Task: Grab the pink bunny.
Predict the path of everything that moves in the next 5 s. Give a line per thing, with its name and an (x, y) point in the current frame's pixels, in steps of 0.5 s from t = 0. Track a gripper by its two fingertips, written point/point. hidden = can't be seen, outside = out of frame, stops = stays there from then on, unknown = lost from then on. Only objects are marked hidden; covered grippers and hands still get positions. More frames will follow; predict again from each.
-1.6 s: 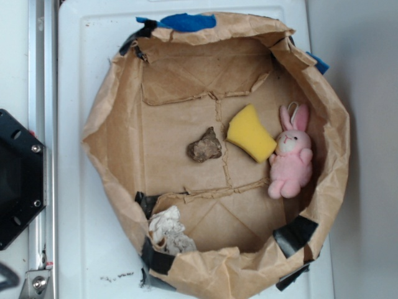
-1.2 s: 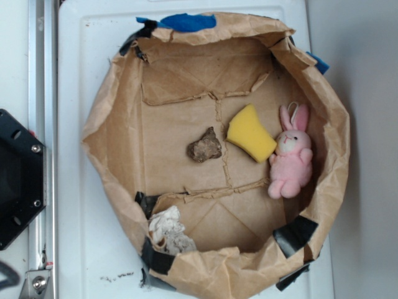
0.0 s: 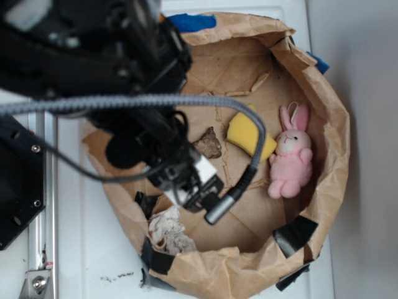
pink plush bunny: (291, 156) (291, 156) (291, 156) (291, 156) (291, 156) (291, 156) (291, 156) (291, 156) (294, 158) (299, 162) (299, 162)
yellow sponge: (251, 133) (251, 133) (251, 133) (251, 133) (251, 133) (251, 133) (251, 133) (251, 133) (259, 131) (274, 128) (273, 126)
black robot gripper: (127, 135)/(151, 171) (136, 136)/(163, 169) (146, 137)/(175, 168) (163, 160)/(195, 186) (188, 157)/(223, 179) (188, 157)/(223, 179) (184, 164)/(218, 186) (182, 174)/(216, 192) (213, 158)/(249, 170) (238, 153)/(276, 164) (232, 158)/(270, 170)

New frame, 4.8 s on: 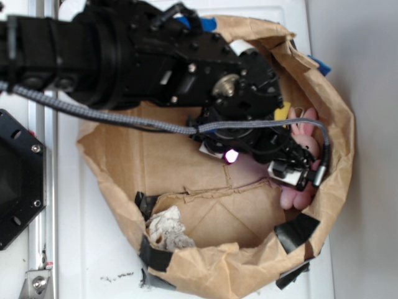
black robot gripper: (232, 156)/(270, 168) (233, 161)/(270, 172) (234, 167)/(271, 176) (234, 173)/(272, 180) (238, 172)/(275, 179) (250, 174)/(288, 183) (256, 177)/(295, 184) (260, 177)/(298, 185) (262, 178)/(300, 186) (268, 179)/(305, 189) (271, 180)/(301, 188)

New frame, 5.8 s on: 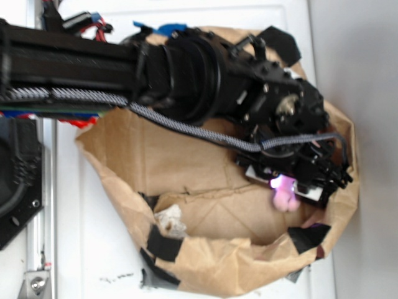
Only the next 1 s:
pink plush bunny: (295, 166) (249, 154) (203, 141)
black robot gripper: (276, 183)/(295, 187) (228, 173)/(250, 179) (181, 163)/(205, 171)

